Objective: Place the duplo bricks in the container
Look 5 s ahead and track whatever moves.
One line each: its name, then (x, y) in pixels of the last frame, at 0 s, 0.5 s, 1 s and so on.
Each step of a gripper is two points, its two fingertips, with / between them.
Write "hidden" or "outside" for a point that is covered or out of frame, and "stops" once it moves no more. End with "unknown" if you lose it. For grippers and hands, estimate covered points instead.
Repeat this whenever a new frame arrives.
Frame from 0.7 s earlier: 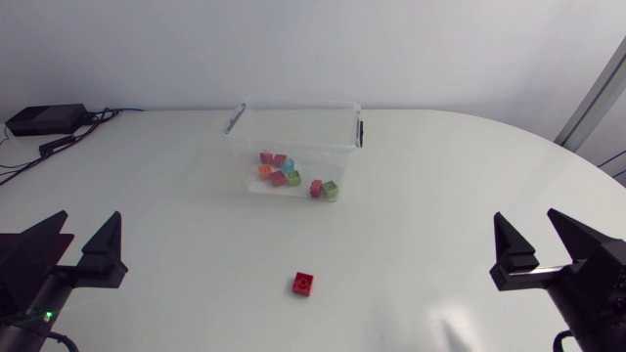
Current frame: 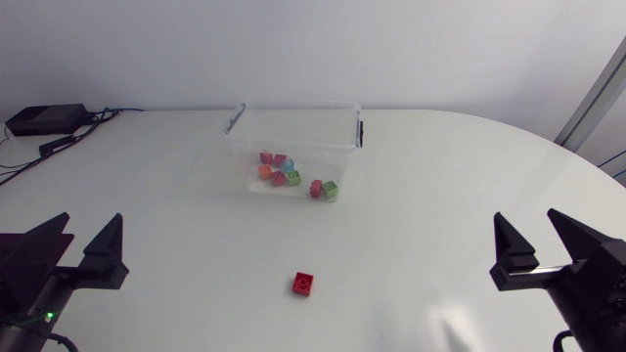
red duplo brick: (303, 284) (303, 284) (303, 284) (303, 284) (303, 284) (303, 284) (303, 284) (303, 284) (303, 284) (303, 284) (294, 255)
robot's left gripper: (74, 218)/(130, 220) (74, 208)/(131, 217) (101, 203)/(151, 214) (164, 220)/(198, 260) (215, 247)/(235, 290) (260, 241)/(273, 285) (279, 259)/(285, 304) (293, 266)/(292, 312) (303, 267)/(297, 312) (305, 284)/(300, 307) (301, 270)/(299, 284)

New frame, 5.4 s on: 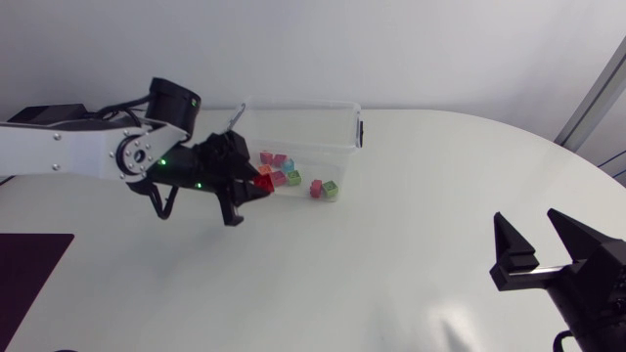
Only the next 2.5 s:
red duplo brick: (263, 184) (250, 66) (258, 156) (261, 171) stops
robot's left gripper: (265, 186)/(269, 199) (247, 73)/(258, 81) (241, 117)/(268, 136) (152, 41)/(201, 65) (37, 81)/(108, 106) outside/(37, 154)

